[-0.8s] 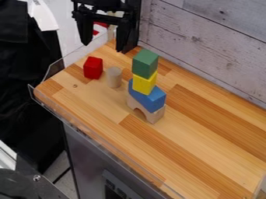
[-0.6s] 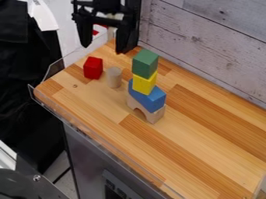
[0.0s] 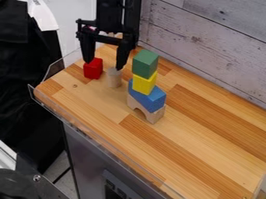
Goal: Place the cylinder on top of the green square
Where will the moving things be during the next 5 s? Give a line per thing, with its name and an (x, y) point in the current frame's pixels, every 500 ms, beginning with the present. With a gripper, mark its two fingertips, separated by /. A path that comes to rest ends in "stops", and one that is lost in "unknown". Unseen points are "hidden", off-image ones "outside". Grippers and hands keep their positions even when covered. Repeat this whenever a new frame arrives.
wooden cylinder: (114, 77) (114, 77) (114, 77) (114, 77) (114, 77) (114, 77) (109, 35) (113, 11) (132, 18) (136, 29) (141, 39)
black robot gripper: (88, 63)/(119, 69) (91, 71)/(120, 78) (92, 76)/(122, 82) (95, 77)/(124, 83) (101, 78)/(124, 82) (102, 77)/(122, 80) (95, 34)/(117, 38) (96, 11)/(120, 15) (114, 18)/(140, 25) (119, 28)/(144, 35) (125, 38)/(148, 46)

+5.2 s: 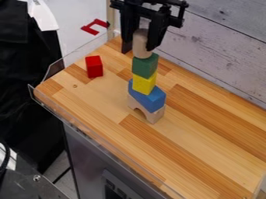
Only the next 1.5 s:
wooden cylinder: (143, 44) (144, 46) stops
black robot gripper: (127, 42)/(150, 50) (126, 44)/(157, 54) (125, 45)/(161, 57) outside

